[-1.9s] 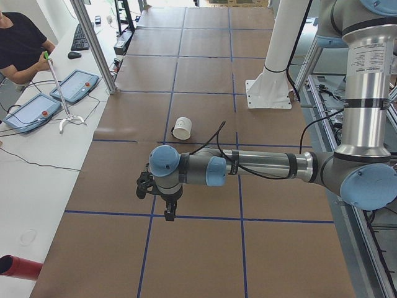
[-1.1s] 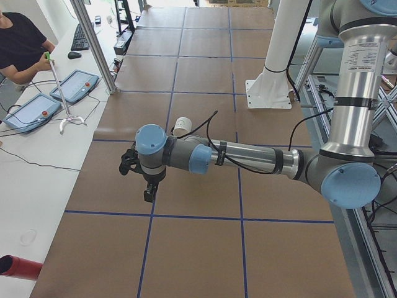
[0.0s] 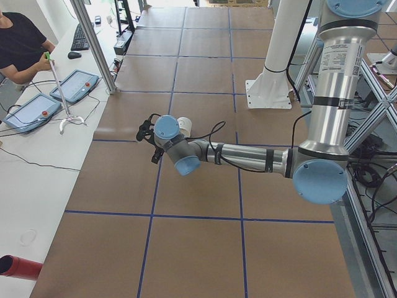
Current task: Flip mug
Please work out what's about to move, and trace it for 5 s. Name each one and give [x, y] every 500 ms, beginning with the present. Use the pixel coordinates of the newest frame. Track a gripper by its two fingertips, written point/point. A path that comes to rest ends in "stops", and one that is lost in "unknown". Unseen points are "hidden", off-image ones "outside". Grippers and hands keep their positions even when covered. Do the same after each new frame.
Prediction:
white mug with black handle: [182, 129] [182, 129] [182, 129] [182, 129] [182, 129] [182, 129] [182, 129] [182, 128] [182, 127] [182, 125] [182, 120]
robot's left gripper: [158, 158]/[167, 142] [169, 149]/[173, 132] [175, 141]/[176, 124] [177, 138]/[176, 121] [178, 132]/[176, 116] [179, 131]/[177, 116] [181, 130]/[180, 116] [182, 126]/[181, 117] [182, 122]/[182, 116] [182, 119]/[182, 115] [181, 113]/[181, 112]

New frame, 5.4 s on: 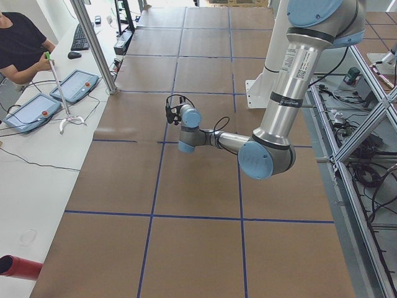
white mug with black handle: [182, 114] [181, 101] [180, 89] [179, 80] [181, 80] [182, 81] [184, 83] [186, 84] [189, 85] [193, 86] [194, 86]
robot's left gripper: [182, 107]/[182, 106] [180, 95]/[180, 94] [178, 82]/[178, 81] [180, 74]/[180, 73] [185, 75]/[185, 74] [186, 78]/[187, 77] [187, 80]/[187, 79] [189, 81]/[190, 81] [196, 82]/[196, 82] [198, 84]/[201, 80] [194, 79]/[200, 71]

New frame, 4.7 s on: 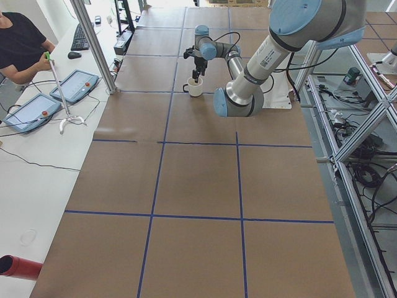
robot's left gripper: [197, 83]/[202, 78] [191, 76]/[197, 68] [182, 80]/[189, 70] [167, 97]/[173, 86] [151, 134]/[159, 121] [146, 180]/[158, 164] [155, 210]/[166, 191] [167, 224]/[176, 202] [175, 224]/[180, 202] [179, 220]/[183, 197] [178, 218]/[181, 195]

